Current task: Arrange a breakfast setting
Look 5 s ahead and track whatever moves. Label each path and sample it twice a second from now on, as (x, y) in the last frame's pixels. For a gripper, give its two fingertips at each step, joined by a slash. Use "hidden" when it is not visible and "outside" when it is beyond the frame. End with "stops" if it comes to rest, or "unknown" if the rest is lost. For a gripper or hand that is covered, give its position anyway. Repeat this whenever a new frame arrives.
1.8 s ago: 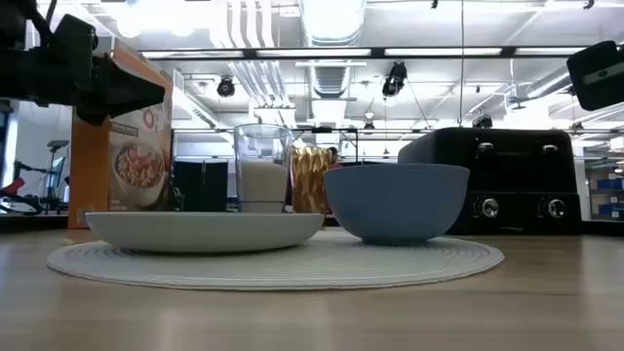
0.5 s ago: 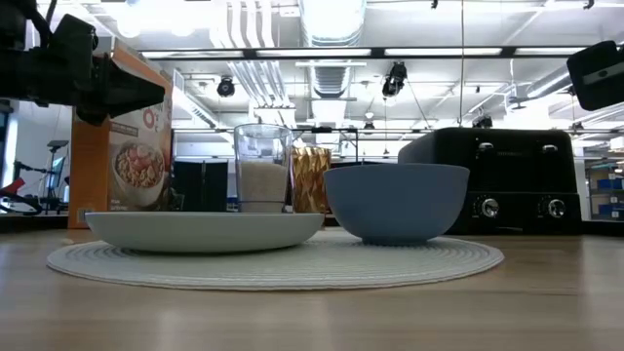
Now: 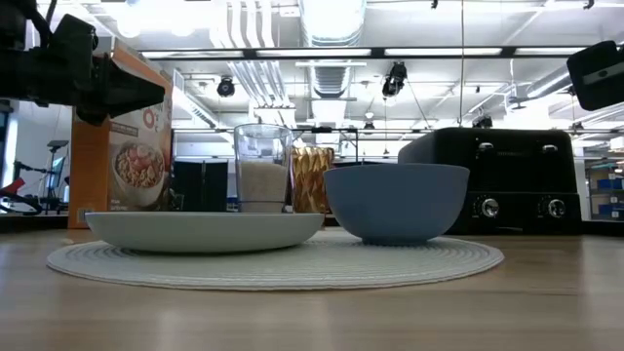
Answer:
robot's left gripper: (164, 100)/(165, 93) (164, 100)/(165, 93) (164, 100)/(165, 93) (164, 100)/(165, 93) (164, 100)/(165, 93) (164, 100)/(165, 93) (163, 101)/(165, 95) (162, 102)/(165, 96) (162, 99)/(165, 92) (158, 109)/(163, 103) (156, 118)/(161, 110)

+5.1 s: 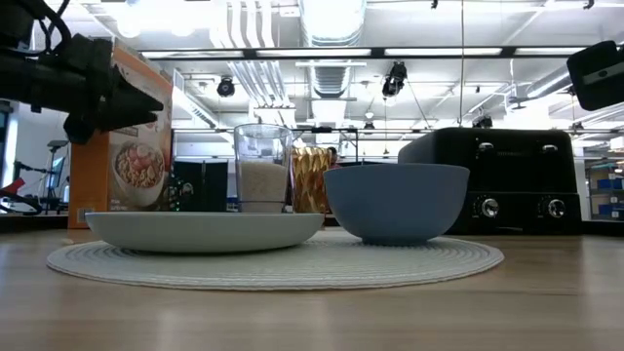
robot's left gripper: (158, 117)/(163, 108) (166, 102)/(170, 89) (136, 119)/(149, 111) (94, 112)/(113, 110) (89, 114)/(113, 113) (89, 108)/(133, 106) (106, 101)/(156, 101) (105, 104)/(155, 107) (135, 94)/(180, 97) (122, 118)/(168, 129) (72, 131)/(124, 147)

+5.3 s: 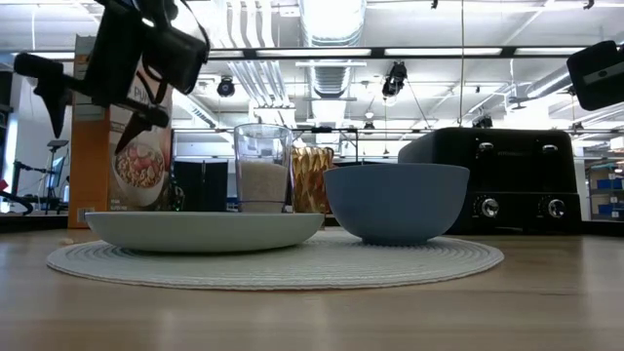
orange cereal box: (121, 137) (119, 137) (122, 137) (128, 137) (134, 137) (137, 137) stops
robot's left gripper: (61, 138)/(114, 153) (61, 146)/(112, 161) (97, 145)/(143, 156) (119, 144)/(163, 152) (145, 140)/(186, 145) (132, 146)/(177, 153) (93, 147)/(143, 155) (98, 146)/(145, 150) (108, 154)/(155, 156) (110, 155)/(162, 158) (117, 153)/(165, 154)

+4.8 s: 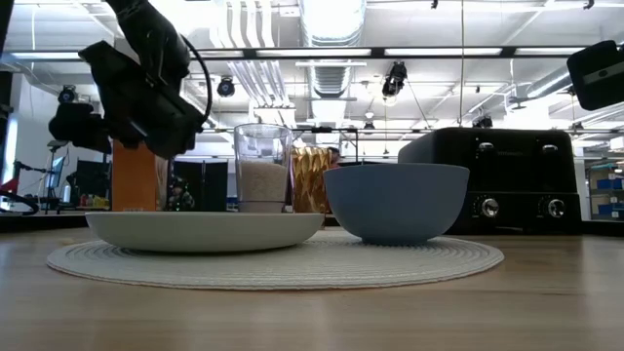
orange cereal box: (140, 137) (145, 137) (146, 137) (146, 137) (146, 137) (146, 138) (146, 139) (142, 134) (135, 125) (127, 116) (119, 108)
robot's left gripper: (113, 152)/(164, 155) (124, 150)/(171, 153) (123, 148)/(169, 154) (133, 153)/(164, 156) (131, 154)/(161, 158) (130, 153)/(160, 158) (130, 149)/(160, 157) (128, 146)/(157, 153) (119, 128)/(149, 134) (108, 120)/(137, 121) (92, 111)/(116, 108)

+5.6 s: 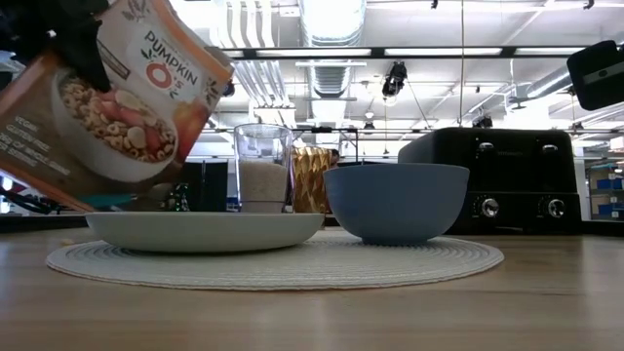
orange cereal box: (109, 99) (99, 70) (80, 54) (104, 15) (92, 2) (94, 20) (118, 45) (127, 47) (151, 28) (164, 20) (191, 11)
robot's left gripper: (87, 96)/(106, 91) (81, 60)/(92, 45) (47, 49)/(54, 29) (66, 7)/outside outside outside outside (101, 3)/outside outside outside outside

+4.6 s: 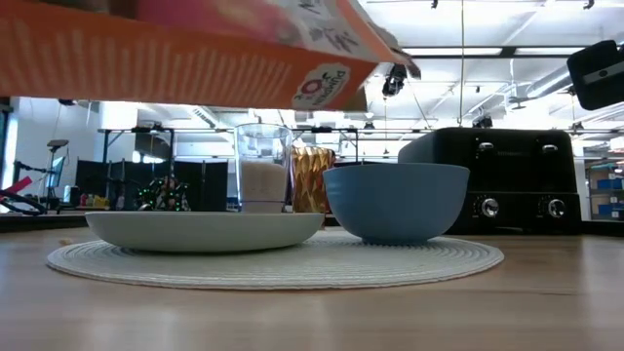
orange cereal box: (166, 20) (197, 9) (224, 2) (253, 0) (270, 0) (284, 0) (293, 0) (299, 0) (310, 0) (283, 9) (213, 27)

